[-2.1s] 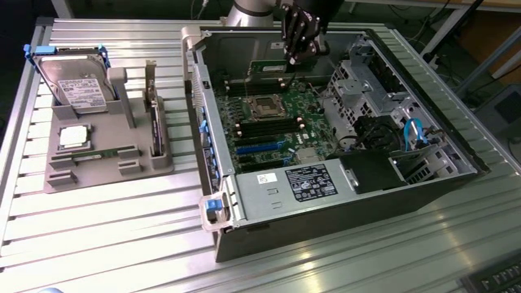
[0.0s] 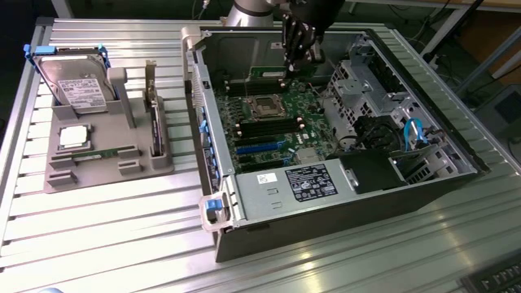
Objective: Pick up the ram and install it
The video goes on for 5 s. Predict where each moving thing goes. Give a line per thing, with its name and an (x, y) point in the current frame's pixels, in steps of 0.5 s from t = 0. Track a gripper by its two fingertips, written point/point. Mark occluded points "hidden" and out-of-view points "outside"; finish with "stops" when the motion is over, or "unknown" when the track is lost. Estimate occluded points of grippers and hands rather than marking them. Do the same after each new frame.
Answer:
green RAM stick: (282, 72) (281, 75) (281, 79) (280, 83) (280, 85) (280, 88) (280, 90) (280, 92) (280, 93) stops
black robot gripper: (291, 70)/(289, 66) (289, 74)/(288, 70) (288, 78)/(287, 73) (287, 81)/(287, 77) (287, 83)/(287, 79) (287, 86)/(287, 82) (287, 89)/(287, 85) (287, 91)/(286, 87) (287, 92)/(286, 88) stops

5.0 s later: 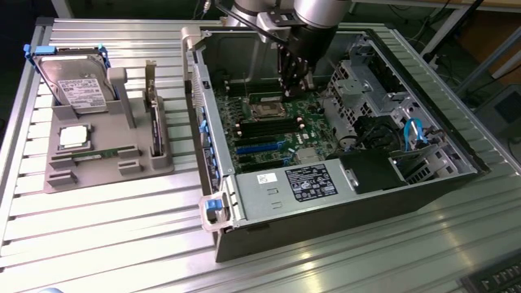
green RAM stick: (280, 97) (279, 99) (279, 101) (278, 103) (277, 104) (277, 106) (276, 107) stops
black robot gripper: (287, 95)/(286, 91) (286, 98)/(285, 94) (285, 101)/(285, 96) (285, 103)/(284, 98) (284, 104)/(283, 100) (284, 105)/(283, 101) (283, 107)/(282, 103) stops

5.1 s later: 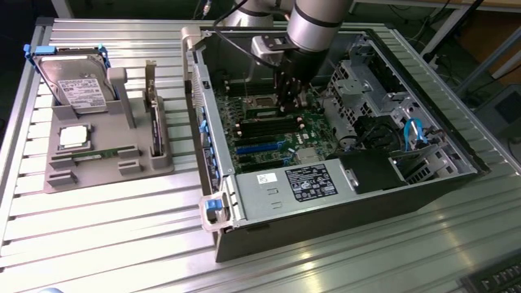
green RAM stick: (275, 112) (275, 113) (275, 114) (275, 115) (274, 116) (274, 118) (274, 119) stops
black robot gripper: (282, 111)/(282, 107) (282, 112)/(281, 108) (282, 114)/(281, 109) (281, 115)/(280, 111) (281, 116)/(280, 112) (281, 118)/(280, 114) stops

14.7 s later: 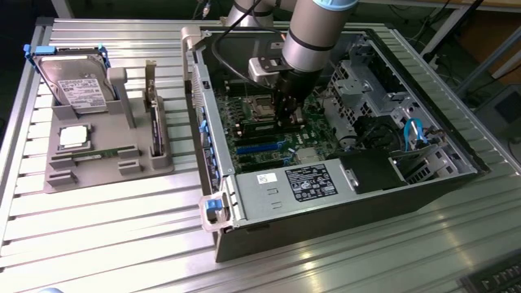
black robot gripper: (280, 125)/(279, 121) (280, 125)/(279, 121) (280, 125)/(279, 121) (279, 125)/(279, 121) (279, 126)/(278, 122) (278, 126)/(278, 122) (279, 127)/(277, 122) (281, 130)/(275, 119) (282, 126)/(276, 115) (284, 122)/(277, 110) (286, 117)/(278, 106)

